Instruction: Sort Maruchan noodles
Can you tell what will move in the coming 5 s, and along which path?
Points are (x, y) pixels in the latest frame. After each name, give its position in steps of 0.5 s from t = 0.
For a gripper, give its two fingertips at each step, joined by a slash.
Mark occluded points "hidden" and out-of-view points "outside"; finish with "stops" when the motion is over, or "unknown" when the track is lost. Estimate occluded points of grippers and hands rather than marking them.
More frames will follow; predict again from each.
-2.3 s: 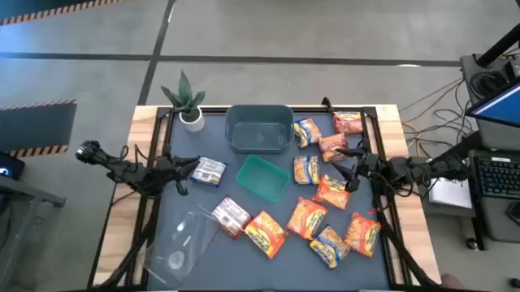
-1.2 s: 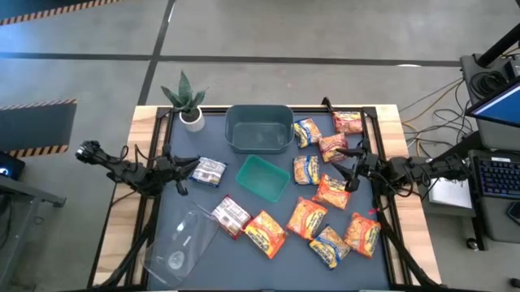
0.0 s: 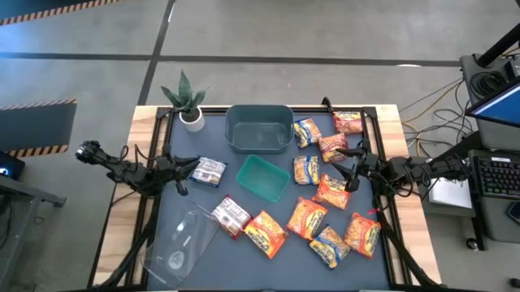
robot's left gripper: (199, 160)/(200, 162) (190, 151)/(191, 152) (189, 155)/(188, 156) (196, 156)/(196, 158) (214, 168)/(216, 169) (216, 181)/(218, 182) (219, 176)/(220, 177) (217, 172)/(220, 177) stops
robot's right gripper: (328, 165)/(331, 153) (331, 159)/(332, 151) (333, 145)/(335, 138) (334, 131)/(341, 123) (337, 127)/(346, 119) stops

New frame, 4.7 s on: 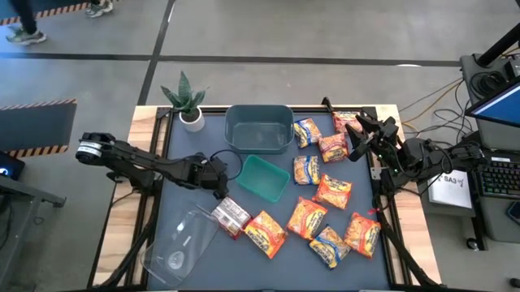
blue noodle packet: hidden hidden hidden (215, 166) (223, 168) (216, 192) (207, 223) (203, 229) stops
robot's left gripper: (216, 170)/(221, 176) (217, 170)/(223, 177) (217, 171)/(219, 174) (219, 170)/(219, 170) (226, 163)/(226, 163) (219, 188)/(219, 188) (206, 227)/(206, 227) (204, 232)/(204, 232) (200, 230)/(200, 230) (203, 231)/(203, 231) (207, 229)/(207, 229)

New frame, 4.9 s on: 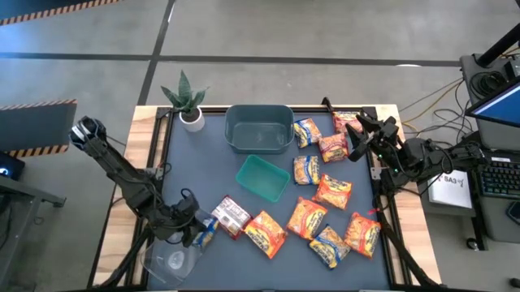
blue noodle packet: (203, 230) (203, 229) (186, 223) stops
clear plastic container: (180, 245) (180, 245) (172, 235) stops
robot's left gripper: (207, 229)/(207, 229) (206, 226)/(206, 228) (187, 224)/(188, 225) (193, 227)/(193, 227) (216, 201)/(216, 201) (228, 199)/(228, 199) (239, 201)/(239, 201) (228, 185)/(228, 185) (218, 168)/(218, 168) (220, 171)/(220, 171) (225, 175)/(225, 175)
robot's right gripper: (336, 129)/(345, 120) (336, 129)/(346, 120) (336, 129)/(346, 120) (336, 129)/(346, 120) (336, 129)/(345, 121) (323, 158)/(325, 147) (301, 169)/(303, 160) (309, 173)/(317, 166) (312, 192)/(322, 184) (316, 213)/(326, 206) (319, 216)/(330, 209)

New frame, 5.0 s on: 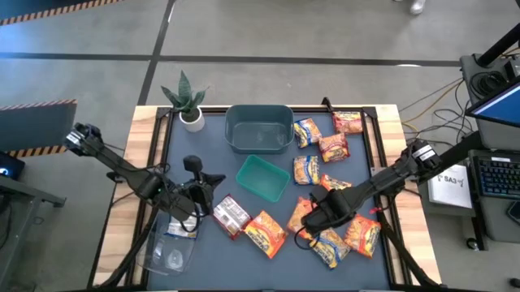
robot's left gripper: (225, 175)/(225, 175) (226, 177)/(226, 177) (227, 177)/(227, 177) (233, 183)/(233, 183) (260, 206)/(260, 206) (281, 227)/(281, 227) (288, 230)/(288, 230) (293, 232)/(293, 233) (298, 226)/(299, 233) (296, 221)/(297, 231) (297, 221)/(297, 231)
robot's right gripper: (319, 216)/(330, 209) (318, 215)/(329, 208) (315, 218)/(325, 213) (319, 219)/(328, 216) (320, 221)/(328, 217) (318, 226)/(324, 219) (320, 231)/(326, 225) (320, 228)/(325, 221) stops

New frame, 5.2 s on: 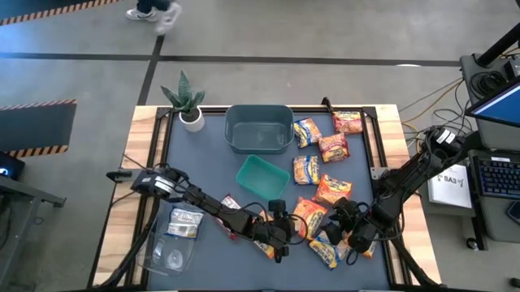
robot's left gripper: (296, 221)/(297, 231) (292, 221)/(293, 231) (290, 222)/(291, 231) (290, 222)/(291, 231) (290, 222)/(291, 231) (290, 222)/(291, 231) (291, 220)/(291, 230) (291, 219)/(292, 229) (292, 218)/(292, 228) (290, 216)/(289, 226) (285, 212)/(285, 223)
robot's right gripper: (321, 227)/(329, 218) (321, 221)/(329, 213) (319, 220)/(327, 212) (314, 217)/(322, 210) (312, 217)/(319, 210) (307, 223)/(314, 215) (308, 223)/(313, 216) (308, 222)/(313, 216) (309, 221)/(312, 217) (307, 218)/(309, 212) (304, 223)/(305, 215)

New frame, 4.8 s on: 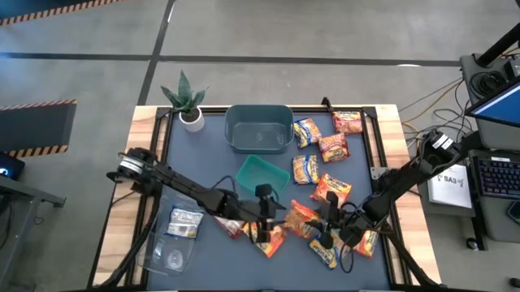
orange noodle packet: (302, 219) (299, 221) (298, 221) (297, 222) (296, 222) (291, 218) (273, 174) (266, 165) (262, 166) (260, 170) (260, 170)
robot's left gripper: (286, 209)/(286, 220) (285, 207)/(286, 222) (289, 212)/(288, 227) (290, 215)/(289, 223) (290, 219)/(290, 220) (287, 216)/(287, 216) (268, 169)/(268, 169) (261, 160)/(261, 160) (259, 163)/(259, 163) (257, 168)/(257, 168) (255, 168)/(256, 169)

